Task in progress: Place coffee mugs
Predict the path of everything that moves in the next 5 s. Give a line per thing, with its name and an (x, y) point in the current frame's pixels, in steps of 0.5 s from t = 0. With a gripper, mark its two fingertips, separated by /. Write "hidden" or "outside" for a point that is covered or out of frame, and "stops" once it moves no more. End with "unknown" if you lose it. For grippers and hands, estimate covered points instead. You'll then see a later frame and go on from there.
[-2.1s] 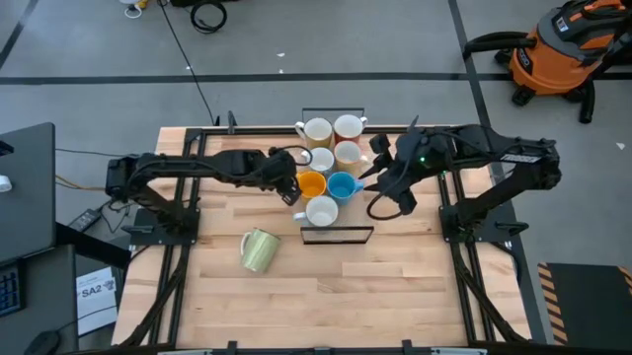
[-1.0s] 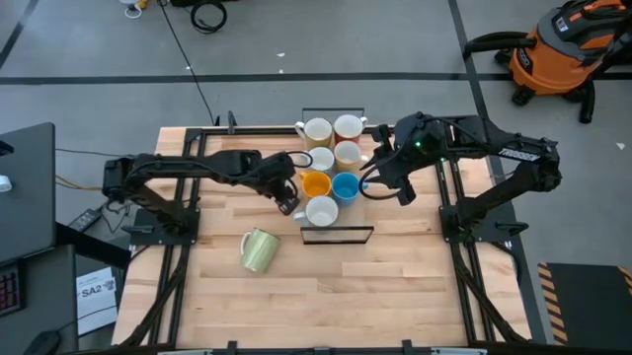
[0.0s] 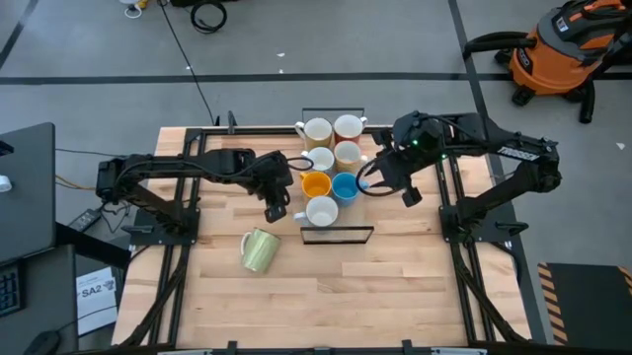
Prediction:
light green mug: (260, 250) (260, 250) (260, 250) (260, 250) (260, 250) (259, 252) (257, 257) (254, 263) (245, 257) (237, 249) (234, 246)
robot's left gripper: (286, 195)/(288, 204) (276, 204)/(276, 216) (276, 217)/(273, 228) (274, 223)/(270, 233) (270, 230)/(267, 240) (265, 233)/(262, 242) (263, 241)/(259, 250) (261, 248)/(258, 252) (260, 250)/(258, 253) (257, 249)/(257, 249) (254, 248)/(254, 248)

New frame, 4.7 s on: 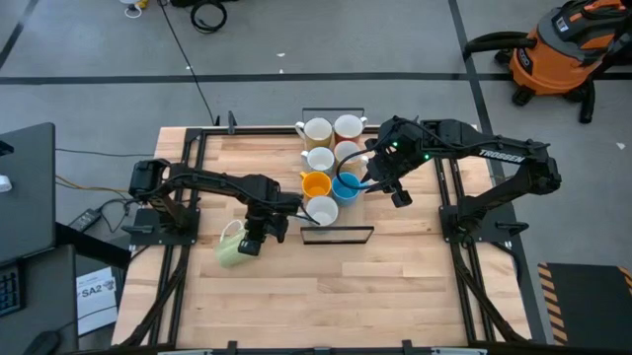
light green mug: (235, 248) (234, 244) (233, 243) (233, 243) (233, 243) (232, 243) (229, 242) (226, 240) (223, 237) (224, 235) (233, 233)
robot's left gripper: (256, 248)/(256, 248) (255, 246)/(254, 248) (255, 242)/(251, 250) (255, 241)/(249, 249) (252, 244)/(243, 250) (251, 245)/(242, 250) (246, 248)/(237, 253) (243, 250)/(234, 255) (238, 249)/(231, 252) (235, 247)/(230, 250) (239, 245)/(237, 247)

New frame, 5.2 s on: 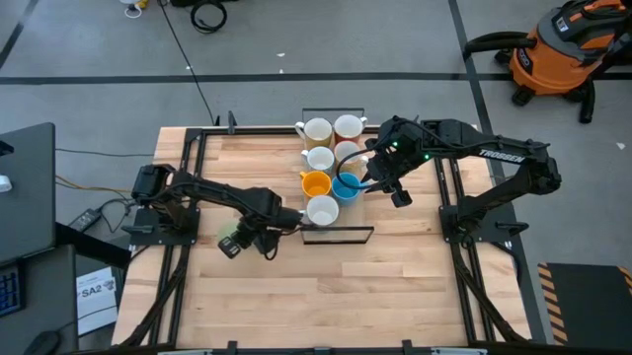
light green mug: (237, 233) (257, 232) hidden (300, 272) (313, 275) (323, 273) stops
robot's left gripper: (245, 245)/(243, 247) (253, 246)/(252, 247) (263, 258)/(261, 260) (287, 278)/(286, 279) (299, 283)/(296, 284) (311, 280)/(307, 281) (315, 275)/(308, 277) (310, 259)/(304, 264) (270, 211)/(269, 219) (252, 204)/(251, 212) (252, 204)/(251, 212)
robot's right gripper: (365, 193)/(362, 185) (365, 193)/(362, 185) (365, 193)/(362, 185) (364, 192)/(360, 184) (360, 193)/(357, 185) (358, 197)/(354, 188) (358, 198)/(354, 190) (357, 211)/(353, 203) (337, 228)/(334, 219) (335, 258)/(336, 250) (337, 265)/(340, 259)

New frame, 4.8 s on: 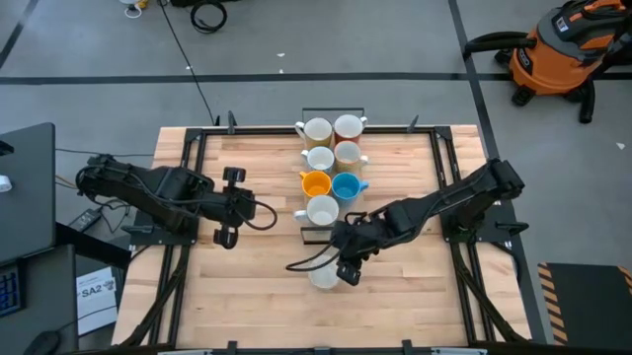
light green mug: (325, 272) (325, 272) (325, 272) (325, 273) (326, 273) (327, 277) (341, 273) (363, 241) (381, 189) (373, 200) (365, 207)
robot's right gripper: (338, 264)/(340, 257) (335, 261)/(338, 255) (337, 267)/(342, 261) (335, 267)/(340, 262) (334, 270)/(340, 265) (336, 268)/(337, 267) (341, 272)/(341, 272) (370, 234)/(370, 234) (398, 168)/(398, 168) (388, 187)/(388, 186) (378, 198)/(378, 198)

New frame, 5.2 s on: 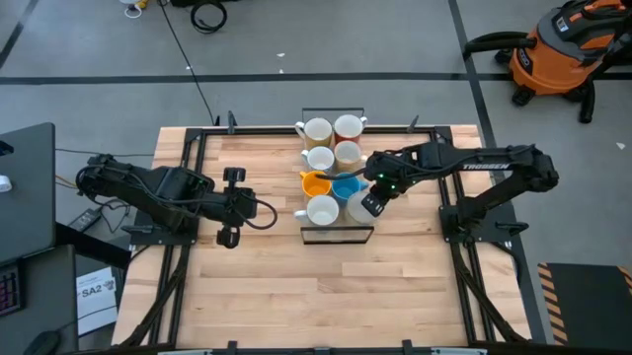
robot's right gripper: (371, 200)/(371, 199) (367, 203)/(367, 202) (364, 203)/(365, 203) (361, 203)/(363, 201) (360, 205)/(363, 201) (380, 186)/(382, 181) (408, 174)/(409, 168) (408, 184)/(408, 178) (423, 180)/(422, 174) (405, 186)/(405, 180) (396, 191)/(396, 185)

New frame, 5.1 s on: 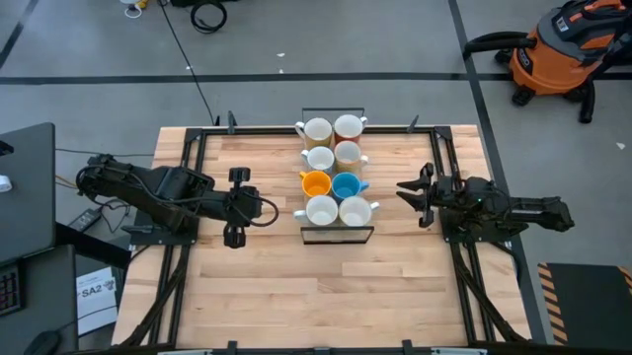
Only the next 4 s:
robot's left gripper: (262, 204)/(262, 213) (262, 204)/(262, 213) (292, 191)/(292, 201) (234, 169)/(234, 179) (211, 170)/(210, 180) (178, 163)/(176, 173) (183, 175)/(182, 184) (213, 193)/(212, 201) (235, 198)/(234, 206)

